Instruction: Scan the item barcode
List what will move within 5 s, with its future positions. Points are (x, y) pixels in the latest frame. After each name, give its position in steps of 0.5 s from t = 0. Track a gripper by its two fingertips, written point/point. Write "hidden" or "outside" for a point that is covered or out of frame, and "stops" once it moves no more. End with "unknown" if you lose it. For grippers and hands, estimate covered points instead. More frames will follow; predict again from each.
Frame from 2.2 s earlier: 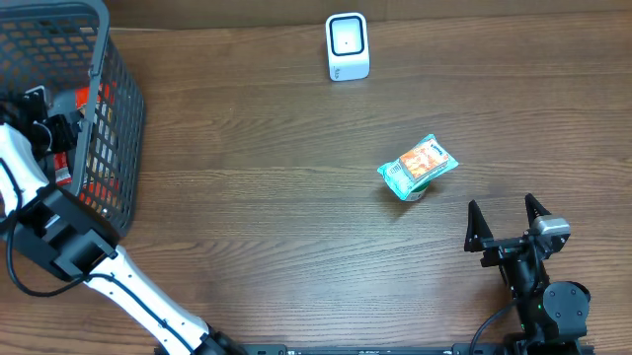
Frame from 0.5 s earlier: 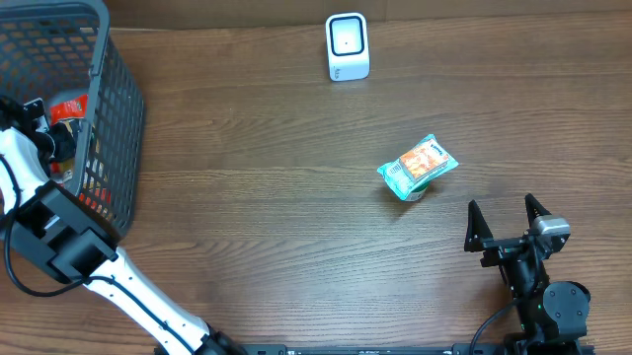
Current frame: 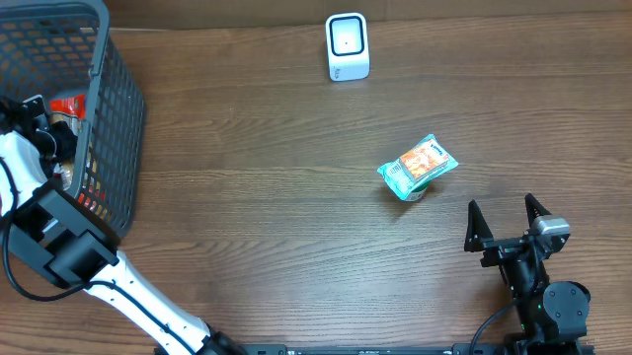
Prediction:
long spaghetti packet with orange ends: (77, 157) (55, 103) (30, 65) (195, 120) (307, 205) (313, 213) stops
thin red sachet: hidden hidden hidden (171, 110) hidden (250, 189) stops
robot's left gripper: (72, 145)/(74, 144) (57, 111)/(60, 110) outside (196, 98)/(200, 98) (307, 183)/(310, 183) (291, 191)/(330, 187) (246, 176)/(290, 167) (184, 186)/(228, 165) (176, 189)/(219, 165) stops

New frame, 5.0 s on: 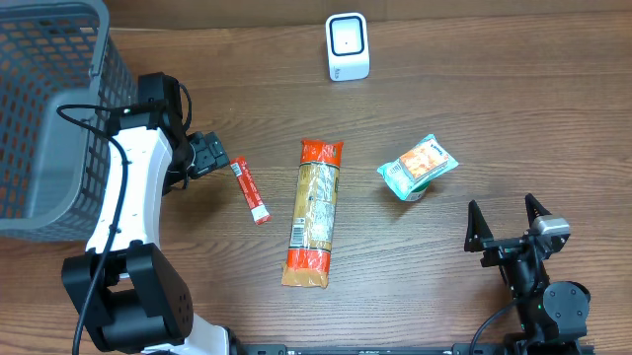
robot's right gripper: (475, 202)/(526, 196) (475, 202)/(526, 196) (475, 202)/(526, 196) (475, 202)/(526, 196) (475, 202)/(526, 196) (471, 205)/(518, 201) (518, 202)/(575, 196) (494, 179)/(552, 181) (450, 164)/(480, 174) (442, 159)/(455, 168) (429, 163)/(441, 173)

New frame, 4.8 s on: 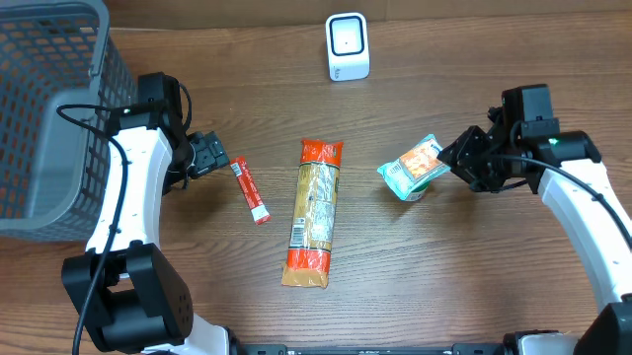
small orange tissue pack: (423, 160) (415, 162) (408, 164) (397, 168) (383, 171) (377, 164) (377, 141) (377, 130) (382, 120) (397, 108) (406, 109)
robot's right gripper: (438, 158)/(450, 168) (417, 163)/(429, 171) (416, 169)/(416, 169) (417, 161)/(417, 161) (393, 172)/(393, 172) (391, 165)/(391, 165) (391, 133)/(391, 133) (393, 121)/(393, 121) (402, 110)/(402, 110) (418, 91)/(418, 91) (432, 97)/(432, 97)

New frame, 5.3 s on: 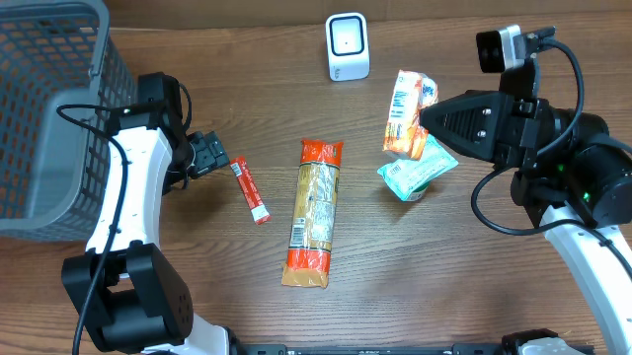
small orange tissue pack: (410, 114) (393, 128) (376, 142) (377, 121) (378, 100) (379, 83) hidden hidden hidden hidden hidden
robot's right gripper: (436, 101)/(436, 101) (424, 117)/(424, 117) (391, 131)/(391, 131) (369, 143)/(369, 143) (387, 138)/(387, 138) (385, 71)/(385, 71) (353, 45)/(353, 45) (349, 35)/(349, 35) (350, 37)/(350, 36) (358, 39)/(358, 39) (430, 28)/(430, 27)

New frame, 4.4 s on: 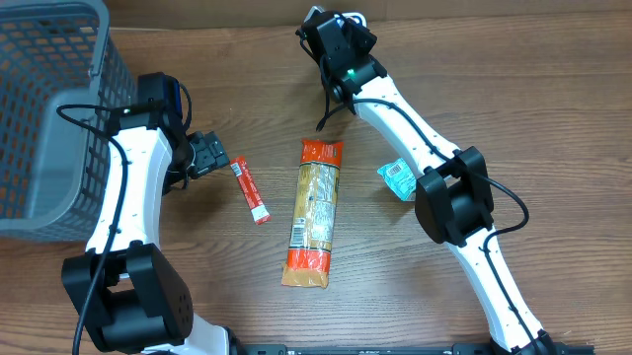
small orange tissue pack: hidden hidden hidden (545, 161) (550, 182) (550, 182) (550, 182) (550, 182) (550, 182) hidden hidden
robot's right gripper: (356, 38)/(356, 38) (395, 38)/(395, 38) (559, 85)/(559, 85) (527, 172)/(553, 183) (517, 150)/(565, 173) (504, 142)/(551, 166) (462, 172)/(500, 193) (434, 157)/(461, 170) (432, 156)/(450, 167) (426, 157)/(440, 166) (417, 163)/(421, 165)

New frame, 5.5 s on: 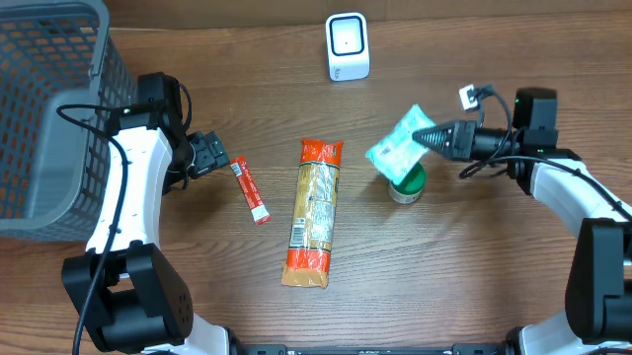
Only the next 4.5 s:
teal wipes packet: (401, 145) (411, 143) (394, 177) (383, 161) (368, 165) (377, 110) (377, 76) hidden hidden (343, 30)
small jar with green lid: (406, 183) (406, 183) (387, 218) stops
robot's right gripper: (413, 135)/(414, 136) (424, 143)/(425, 143) (408, 177)/(409, 177) (395, 152)/(396, 152) (379, 154)/(379, 154) (391, 100)/(393, 100) (395, 57)/(396, 56) (365, 28)/(366, 27) (356, 9)/(358, 8) (342, 29)/(343, 28)

